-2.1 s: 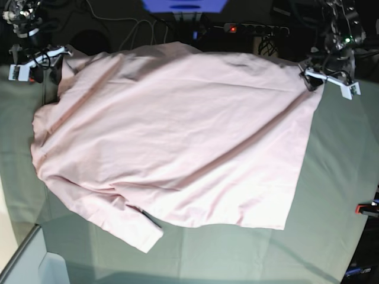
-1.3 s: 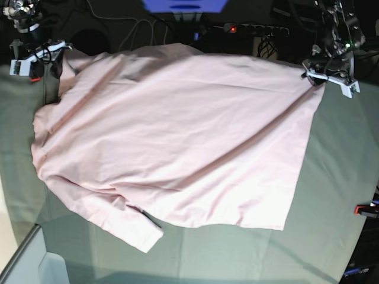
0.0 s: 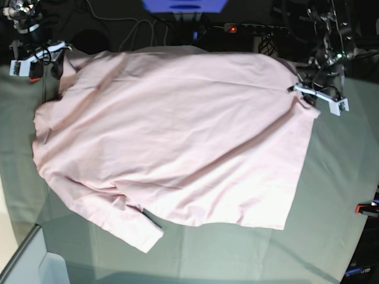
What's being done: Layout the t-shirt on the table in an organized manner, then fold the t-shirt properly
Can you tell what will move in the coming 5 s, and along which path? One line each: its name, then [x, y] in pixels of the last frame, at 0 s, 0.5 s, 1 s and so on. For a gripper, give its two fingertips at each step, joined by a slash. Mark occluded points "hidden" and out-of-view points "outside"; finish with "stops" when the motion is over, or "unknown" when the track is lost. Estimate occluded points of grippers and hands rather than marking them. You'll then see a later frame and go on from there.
pink t-shirt: [172, 140] [172, 140] [165, 158] [162, 171] [163, 173] stops
robot's left gripper: [307, 98]/[306, 98] [308, 101]/[307, 102] [312, 127]/[311, 128] [312, 162]/[311, 162] [312, 183]/[311, 184] [306, 189]/[302, 192] [318, 157]/[295, 172] [307, 154]/[290, 165] [301, 151]/[286, 162] [311, 151]/[297, 163] [304, 155]/[294, 164]
robot's right gripper: [59, 74]/[43, 72] [74, 68]/[59, 66] [47, 108]/[46, 108] [41, 154]/[40, 153] [40, 174]/[39, 174] [54, 187]/[37, 185] [44, 170]/[27, 168] [46, 161]/[29, 159] [46, 157]/[29, 155] [46, 151]/[30, 150] [46, 148]/[30, 147]

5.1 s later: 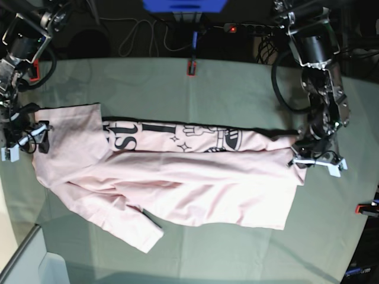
robot's left gripper: [304, 160]/[299, 164] [303, 161]/[302, 161] [306, 164]/[306, 164] [306, 164]/[306, 164] [306, 163]/[306, 164] [318, 166]/[318, 166] [321, 152]/[320, 152] [321, 157]/[321, 157] [320, 157]/[319, 157] [322, 154]/[321, 154] [339, 179]/[339, 179]
robot's right gripper: [46, 149]/[30, 147] [43, 146]/[33, 145] [45, 154]/[28, 152] [46, 161]/[34, 160] [43, 158]/[42, 158] [25, 150]/[25, 150] [24, 140]/[22, 140] [43, 157]/[26, 156] [54, 157]/[46, 157] [19, 139]/[18, 139] [1, 149]/outside

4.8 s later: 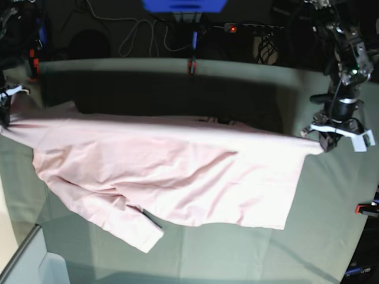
pink t-shirt: [161, 170] [168, 172] [168, 173] [169, 173] [169, 173] [169, 173] [168, 172] [165, 183] [163, 194] [136, 242] [115, 271]
robot's left gripper: [328, 148]/[328, 148] [324, 235]/[324, 236] [274, 147]/[272, 148] [249, 94]/[237, 103] [239, 95]/[220, 105] [237, 93]/[222, 101] [239, 97]/[238, 97] [296, 175]/[296, 175] [290, 269]/[289, 269] outside outside
robot's right gripper: [4, 123]/[3, 123] [7, 203]/[6, 203] [18, 194]/[17, 194] [26, 192]/[25, 192] [26, 189]/[25, 189] [26, 185]/[25, 185] [22, 176]/[21, 176] [29, 150]/[28, 151] [23, 214]/[22, 214] outside outside

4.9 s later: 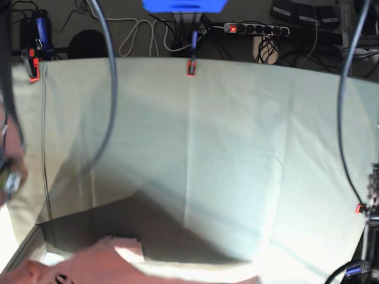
pink t-shirt: [113, 276] [130, 243] [148, 209] [166, 176] [166, 167] [164, 171] [162, 180] [162, 188] stops
robot's left gripper: outside [297, 262]/[296, 262] [315, 148]/[314, 149] [326, 128]/[325, 128] [322, 106]/[321, 106] [326, 124]/[326, 124] [324, 144]/[324, 145] [307, 148]/[307, 149] [309, 179]/[309, 179] [306, 170]/[306, 171] [306, 168]/[304, 169]
robot's right gripper: outside [15, 205]/[14, 206] [24, 123]/[23, 123] [29, 95]/[28, 95] [21, 80]/[20, 80] [25, 93]/[24, 93] [27, 125]/[26, 125] [30, 162]/[29, 162] [46, 168]/[45, 168] [43, 180]/[43, 180] [54, 185]/[48, 185]

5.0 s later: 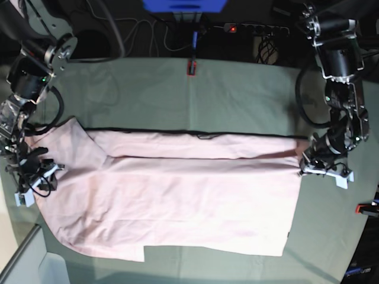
pink t-shirt: [162, 189] [162, 189] [162, 189] [162, 189] [162, 189] [162, 188] [163, 192] [166, 210] [168, 205] [165, 177] [164, 155]
robot's left gripper: [306, 168]/[304, 169] [320, 160]/[305, 172] [314, 143]/[300, 155] [302, 148]/[301, 149] [303, 148]/[302, 149] [303, 148]/[303, 148] [320, 160]/[320, 161] [324, 189]/[323, 190] [324, 180]/[323, 181] [317, 142]/[317, 142] [330, 106]/[330, 107]
robot's right gripper: [54, 185]/[48, 185] [47, 172]/[28, 170] [52, 153]/[32, 152] [34, 146]/[16, 142] [46, 131]/[29, 127] [36, 132]/[34, 131] [16, 143]/[15, 142] [8, 182]/[6, 182] [7, 177]/[5, 178] [11, 128]/[9, 128] [25, 84]/[23, 84]

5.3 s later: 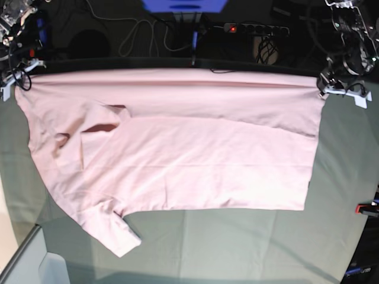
robot's left gripper: [324, 88]/[323, 89] [325, 86]/[325, 87] [343, 81]/[334, 93] [369, 133]/[361, 147] [377, 163]/[368, 176] [353, 176]/[342, 188] [329, 178]/[317, 187] [322, 177]/[309, 185] [314, 179]/[299, 185] [309, 181]/[308, 182] [301, 189]/[300, 189]
robot's right gripper: [20, 81]/[18, 81] [25, 75]/[19, 74] [7, 78]/outside [10, 141]/outside [60, 195]/[46, 193] [50, 182]/[35, 179] [57, 173]/[43, 171] [53, 171]/[52, 171] [53, 172]/[52, 171] [53, 172]/[52, 172] [53, 183]/[52, 183]

